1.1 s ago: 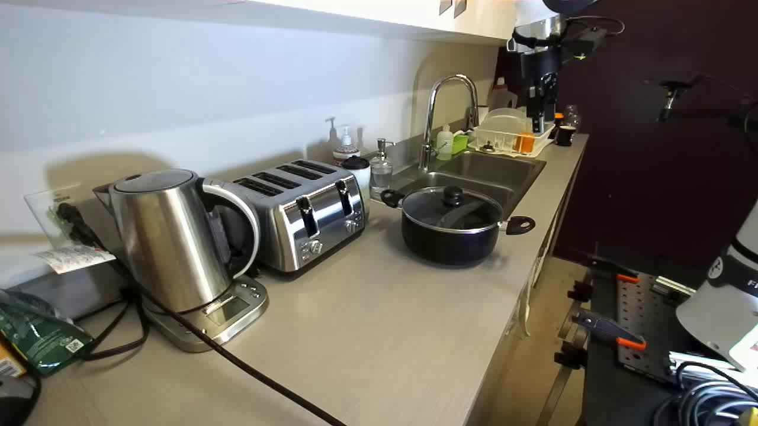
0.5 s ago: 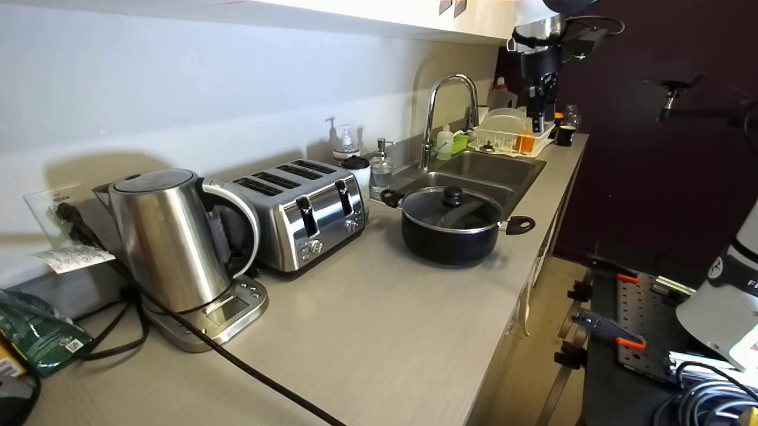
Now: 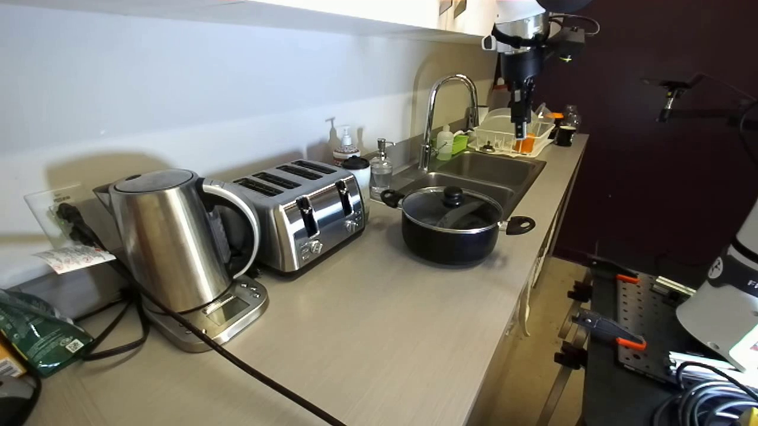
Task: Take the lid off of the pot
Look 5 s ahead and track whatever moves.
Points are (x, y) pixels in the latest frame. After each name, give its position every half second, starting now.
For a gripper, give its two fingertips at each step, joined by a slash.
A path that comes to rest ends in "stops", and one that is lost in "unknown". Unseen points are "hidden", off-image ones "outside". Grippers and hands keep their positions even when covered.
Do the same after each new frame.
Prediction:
gripper: (525, 122)/(520, 138) (491, 134)/(499, 155) (470, 140)/(484, 163) (468, 146)/(479, 166) (452, 160)/(458, 178) (443, 170)/(448, 187) (442, 176)/(446, 192) (445, 185)/(448, 201) (449, 183)/(451, 198) (450, 188)/(452, 200) (450, 191)/(451, 199)

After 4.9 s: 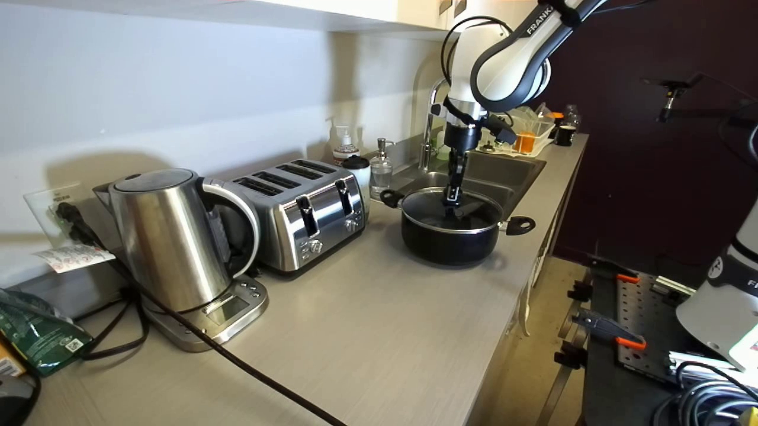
glass pot lid with black knob: (451, 208) (450, 207) (449, 199) (442, 194) (426, 204) (416, 227) (415, 260) (407, 279) (403, 296) (402, 301) (402, 302)
gripper: (450, 191)/(451, 199) (450, 190)/(450, 198) (450, 180)/(451, 189) (441, 173)/(444, 184) (423, 175)/(430, 189) (411, 195)/(424, 212) (406, 236)/(423, 252) (394, 253)/(410, 268) (394, 274)/(410, 288) (392, 276)/(409, 290) (383, 267)/(412, 292)

